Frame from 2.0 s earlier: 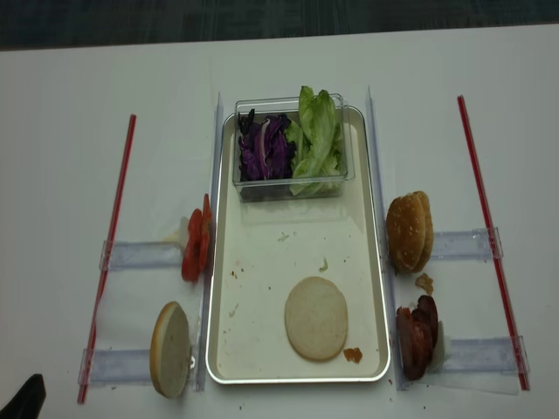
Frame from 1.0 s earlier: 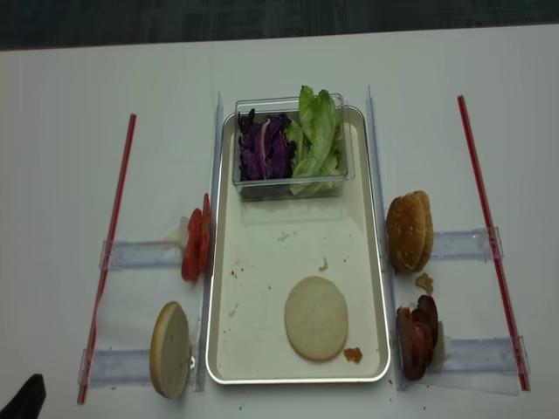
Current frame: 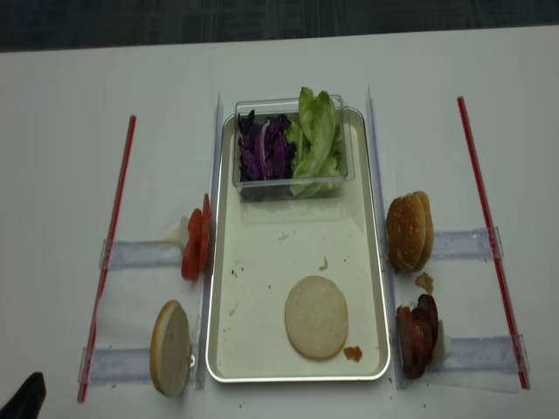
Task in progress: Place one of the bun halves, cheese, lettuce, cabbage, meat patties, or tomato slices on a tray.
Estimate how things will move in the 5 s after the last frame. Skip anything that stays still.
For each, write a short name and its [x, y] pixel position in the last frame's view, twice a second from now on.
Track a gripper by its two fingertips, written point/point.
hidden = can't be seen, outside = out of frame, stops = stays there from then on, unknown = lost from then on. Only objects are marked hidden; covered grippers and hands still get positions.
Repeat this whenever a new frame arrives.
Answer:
right gripper: outside outside outside outside [527, 331]/[557, 329] [512, 253]/[553, 251] [494, 184]/[535, 181] [475, 135]/[512, 132] [459, 110]/[493, 107] [447, 97]/[480, 94] [440, 91]/[473, 88]

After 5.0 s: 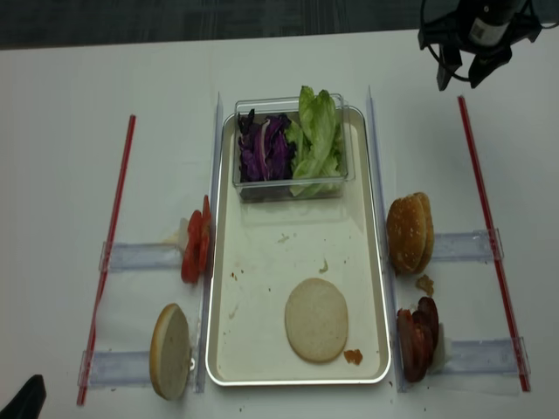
long green lettuce leaf: [318, 134] [318, 134] [318, 134] [318, 134] [318, 135] [319, 136] [319, 137] [319, 136] [317, 126] [313, 108] [311, 107]
right gripper: [440, 91]/[473, 88] [400, 104]/[431, 101] [360, 117]/[390, 113] [320, 130]/[349, 125] [315, 145]/[342, 142] [312, 158]/[337, 155] [319, 156]/[331, 155] [322, 153]/[326, 153] [320, 140]/[324, 140] [317, 116]/[321, 116] [315, 110]/[320, 110]

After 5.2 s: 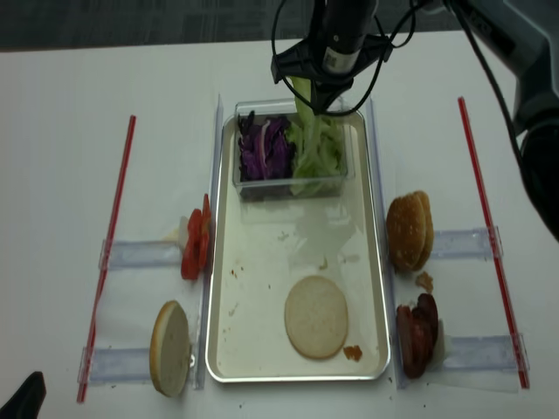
long green lettuce leaf: [312, 112] [330, 158] [346, 198] [359, 232] [362, 256] [342, 275] [320, 301] [316, 311] [312, 312] [309, 312] [310, 315]
right gripper: [315, 114]/[320, 114] [338, 163]/[343, 163] [357, 208]/[362, 208] [372, 245]/[377, 245] [376, 272]/[381, 272] [356, 291]/[361, 291] [331, 312]/[337, 312] [327, 320]/[332, 320] [321, 320]/[326, 320] [318, 321]/[323, 321] [318, 326]/[326, 325]

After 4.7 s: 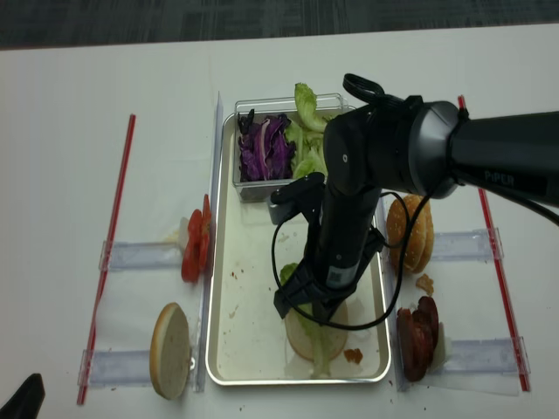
right gripper: [319, 324]/[324, 324] [317, 326]/[327, 324] [306, 281]/[326, 276] [296, 236]/[326, 228] [286, 191]/[326, 181] [319, 164]/[357, 153] [366, 133]/[403, 125] [432, 111]/[470, 108] [468, 104]/[507, 102] [476, 126]/[515, 124] [511, 176]/[555, 175]

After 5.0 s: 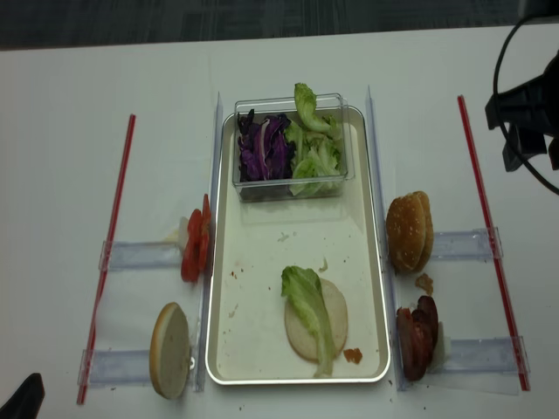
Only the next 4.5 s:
right gripper: [508, 171]/[555, 170] [535, 237]/[557, 236] outside outside outside outside outside outside outside outside

